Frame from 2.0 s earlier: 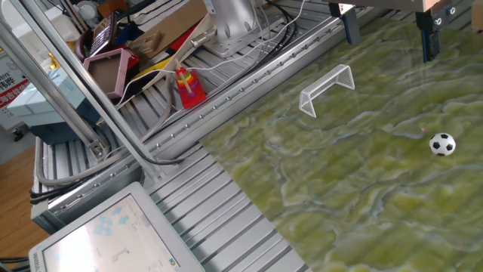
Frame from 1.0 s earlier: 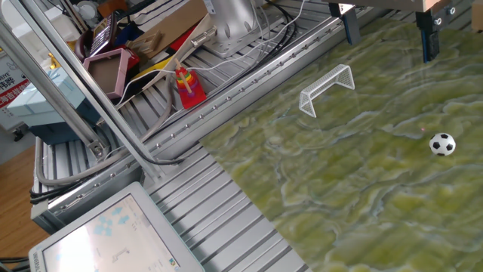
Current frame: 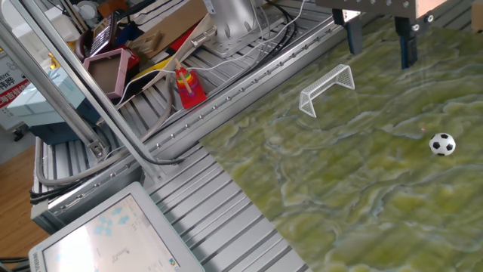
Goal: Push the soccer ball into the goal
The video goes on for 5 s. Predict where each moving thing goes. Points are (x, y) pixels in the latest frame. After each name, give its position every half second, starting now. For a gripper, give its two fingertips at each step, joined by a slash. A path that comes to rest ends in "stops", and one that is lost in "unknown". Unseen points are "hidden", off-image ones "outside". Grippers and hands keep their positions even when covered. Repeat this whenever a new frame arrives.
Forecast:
robot gripper with dark fingers: (357, 53)/(405, 68) (369, 58)/(389, 65) (375, 61)/(380, 63) (375, 61)/(380, 63) (376, 62)/(381, 63) (380, 63)/(386, 65) (381, 63)/(386, 65) (382, 63)/(387, 65) (381, 63)/(386, 65) (380, 63)/(385, 65) (401, 64)/(407, 66)

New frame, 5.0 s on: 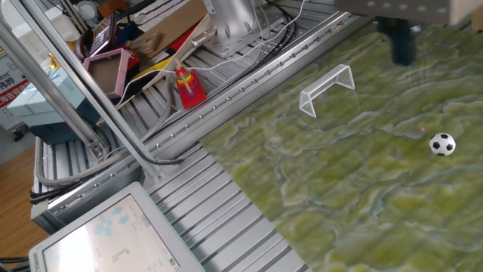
robot gripper with dark fingers: (401, 64)/(407, 66) (467, 57)/(474, 59) outside (470, 45)/(472, 47) (417, 49)/(423, 51) (409, 53)/(415, 55) (411, 58)/(417, 60) (414, 60)/(420, 62) outside outside outside

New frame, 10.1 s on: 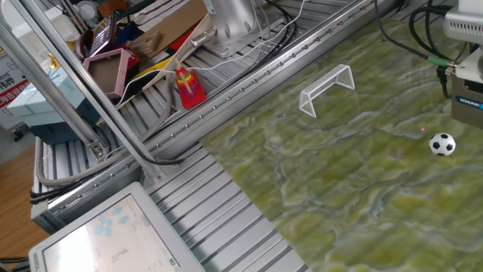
robot gripper with dark fingers: outside outside outside outside outside outside (464, 164)/(470, 166) (452, 154)/(458, 156) (466, 150)/(472, 152) (475, 154)/(481, 156) (478, 161)/(481, 163)

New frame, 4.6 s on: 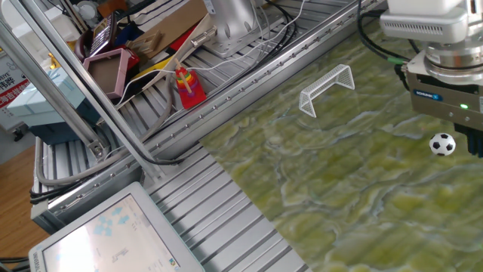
robot gripper with dark fingers: (475, 154)/(481, 156) (479, 162)/(481, 165) (480, 166)/(481, 168) (478, 167)/(481, 169) (477, 168)/(481, 170) (477, 169)/(481, 171) (478, 169)/(481, 171) (475, 165)/(481, 167) (470, 159)/(476, 161) (465, 159)/(471, 161) (460, 159)/(466, 161)

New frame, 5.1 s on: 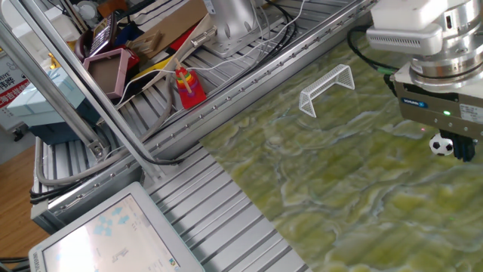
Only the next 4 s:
black and white soccer ball: (442, 144) (395, 129) (348, 114) (321, 105) stops
robot gripper with dark fingers: (460, 159)/(466, 161) (469, 166)/(473, 168) (478, 173)/(479, 176) (481, 183)/(481, 186) (466, 192)/(470, 195) (427, 188)/(432, 190) (391, 178)/(396, 180) (374, 162)/(380, 164) (358, 147)/(363, 149)

